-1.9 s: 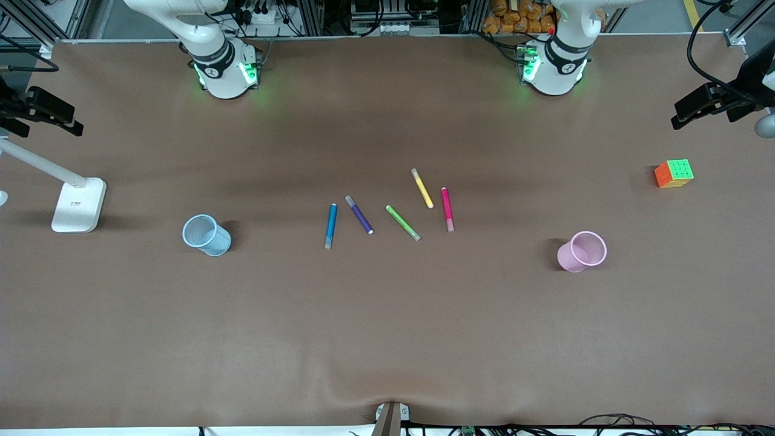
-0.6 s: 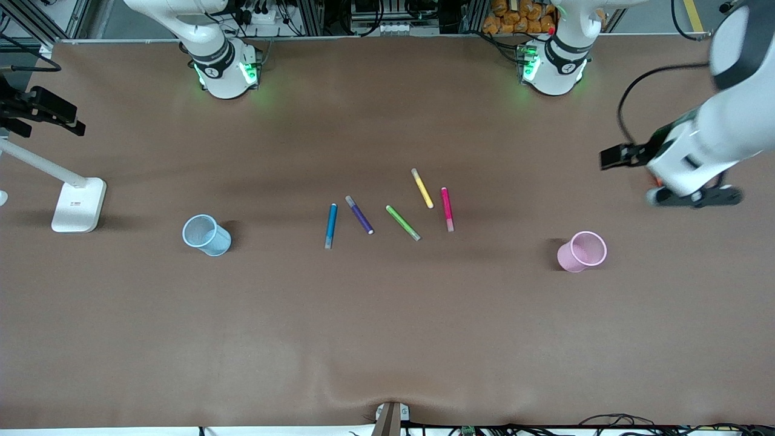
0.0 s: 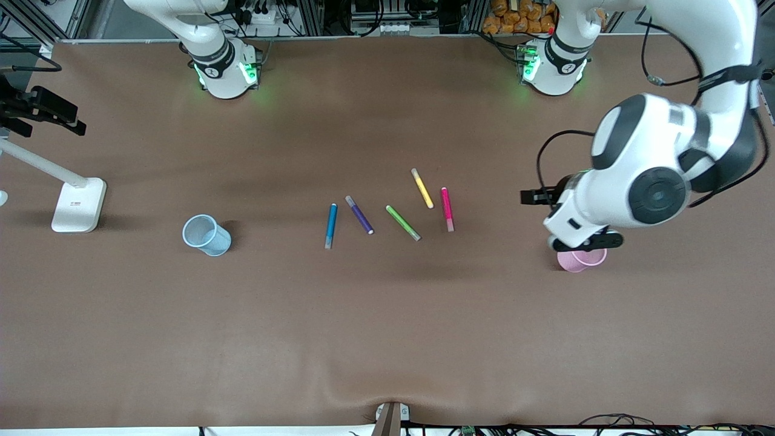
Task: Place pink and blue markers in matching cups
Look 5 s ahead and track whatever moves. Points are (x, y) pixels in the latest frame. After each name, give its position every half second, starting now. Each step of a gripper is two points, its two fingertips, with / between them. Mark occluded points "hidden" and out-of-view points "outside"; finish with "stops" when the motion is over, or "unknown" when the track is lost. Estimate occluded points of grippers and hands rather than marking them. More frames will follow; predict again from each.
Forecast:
pink marker: (447, 210) (447, 210) (447, 210) (447, 210) (447, 210) (447, 210) (459, 214) (476, 221) (515, 230) (554, 239) (580, 236)
robot's left gripper: (527, 197)/(568, 194) (498, 200)/(536, 197) (470, 206)/(506, 202) (450, 215)/(479, 210) (442, 223)/(462, 218) (442, 223)/(453, 220) (447, 224)/(452, 222) (479, 236)/(485, 234) (525, 250)/(531, 248) (563, 257)/(569, 255) (596, 263)/(603, 260)
robot's right gripper: (33, 132)/(83, 131) (34, 132)/(84, 131) (35, 133)/(85, 131) (47, 135)/(97, 132) (56, 139)/(106, 135) (64, 142)/(113, 138) (88, 157)/(136, 151) (139, 180)/(185, 174) (215, 209)/(258, 202) (265, 239)/(302, 234) (290, 247)/(324, 245)

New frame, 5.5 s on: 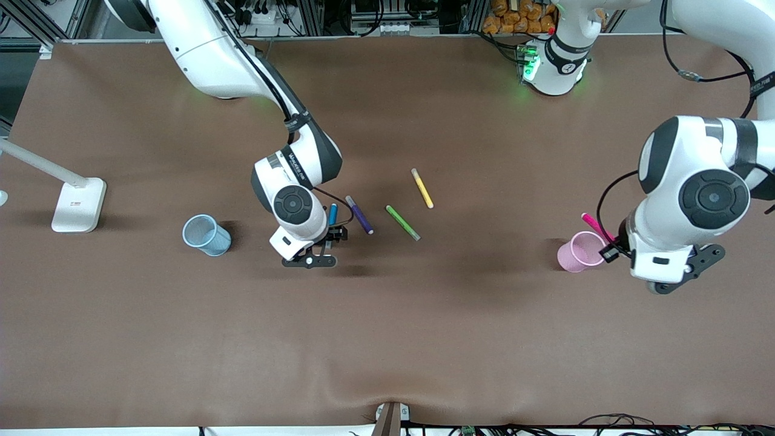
pink marker: (601, 230) hidden hidden hidden hidden hidden hidden hidden hidden (580, 253) (580, 253)
blue marker: (331, 225) hidden hidden hidden hidden hidden hidden hidden (287, 234) hidden (243, 241)
robot's left gripper: (614, 248)/(620, 244) (631, 254)/(637, 249) (616, 261)/(620, 256) (614, 264)/(618, 259) (613, 265)/(617, 259) (611, 265)/(615, 259) (607, 264)/(611, 259) (606, 265)/(610, 260) (599, 275)/(611, 255) (593, 278)/(619, 249) (617, 256)/(655, 233)
robot's right gripper: (303, 239)/(335, 239) (308, 238)/(339, 238) (312, 236)/(343, 235) (312, 239)/(343, 238) (320, 240)/(338, 239) (324, 243)/(329, 242) (306, 254)/(312, 252) (295, 257)/(301, 255) (288, 252)/(294, 250) (272, 254)/(279, 252) (246, 259)/(253, 256)

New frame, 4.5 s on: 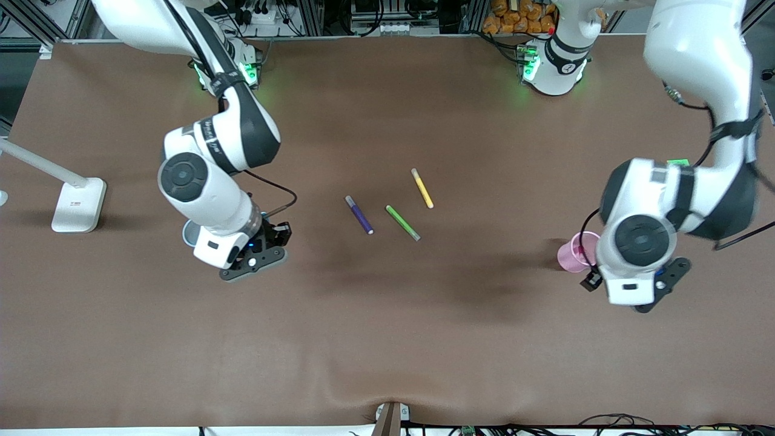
blue marker: hidden (243, 241) (213, 241) (183, 235) (182, 229) (188, 230) (192, 232) (195, 232) (199, 225) stops
robot's left gripper: (593, 278)/(620, 248) (619, 255)/(658, 232) (653, 193)/(704, 182) (669, 162)/(722, 155) (671, 149)/(725, 142) (675, 138)/(727, 132) stops
robot's right gripper: (271, 254)/(278, 252) (244, 259)/(251, 256) (215, 257)/(222, 253) (183, 250)/(189, 246) (185, 236)/(191, 232) (193, 235)/(198, 230) (201, 239)/(205, 233) (207, 237)/(210, 230) (209, 229)/(211, 223) (210, 223)/(211, 217) (210, 219)/(210, 214)

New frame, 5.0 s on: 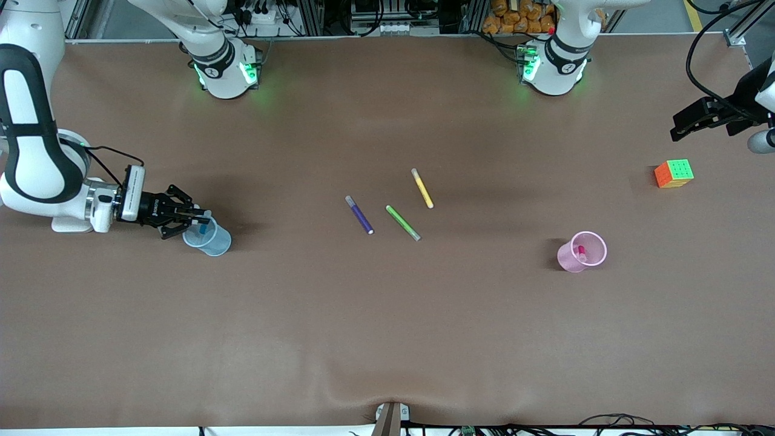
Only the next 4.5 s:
robot's right gripper: (210, 220)/(210, 214) (200, 223)/(201, 218) (199, 229)/(200, 217) (168, 245)/(174, 208) (146, 258)/(155, 218) (125, 259)/(141, 220) (99, 243)/(124, 205) (70, 219)/(110, 192) (43, 181)/(89, 175) (48, 149)/(93, 150)

